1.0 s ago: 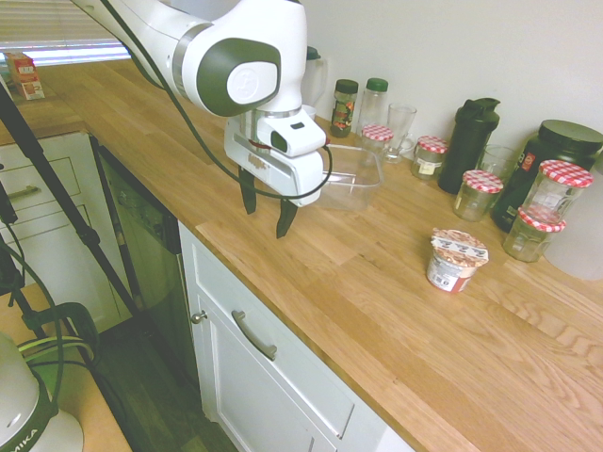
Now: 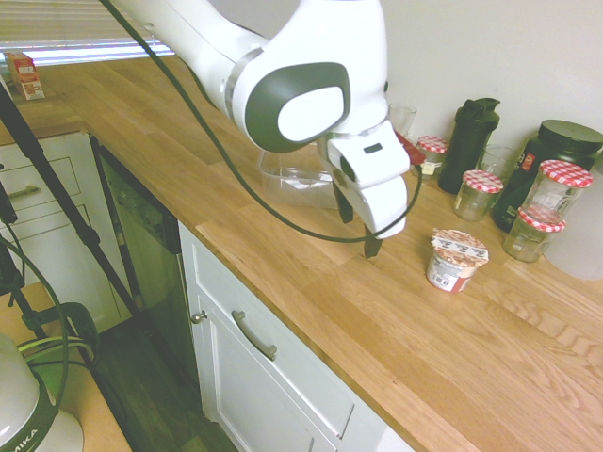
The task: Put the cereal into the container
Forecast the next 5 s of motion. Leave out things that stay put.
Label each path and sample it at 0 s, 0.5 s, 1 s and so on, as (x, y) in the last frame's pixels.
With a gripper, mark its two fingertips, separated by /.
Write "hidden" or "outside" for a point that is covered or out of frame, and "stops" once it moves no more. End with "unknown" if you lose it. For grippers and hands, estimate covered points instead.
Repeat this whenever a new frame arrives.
small cereal cup: (455, 261) (455, 261) (455, 261) (458, 261) (466, 260) (469, 256) (470, 243) (471, 230) (409, 191) (342, 151) (330, 155)
gripper: (371, 254)/(349, 221) (416, 266)/(394, 233) (438, 278)/(416, 244) (454, 279)/(430, 249) (469, 276)/(444, 247) (478, 275)/(452, 247) (473, 270)/(452, 247) (473, 248)/(454, 229) (385, 172)/(368, 163) (340, 154)/(324, 150) (315, 144)/(298, 143)

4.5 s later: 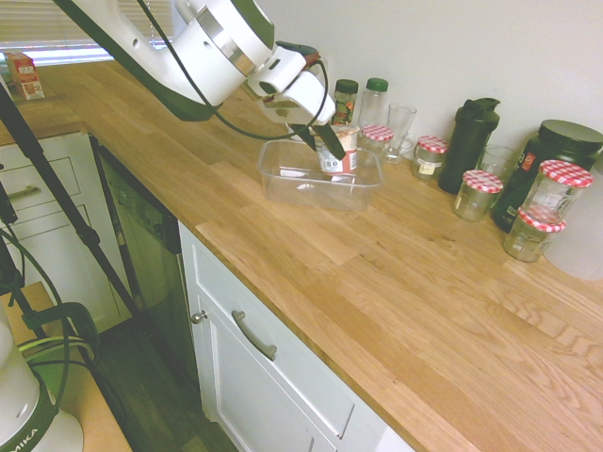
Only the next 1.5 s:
small cereal cup: (337, 149) (329, 156) (321, 163) (319, 164)
gripper: (338, 152)/(322, 149) (315, 144)/(298, 143) (319, 162)/(301, 160) (326, 170)/(307, 168)

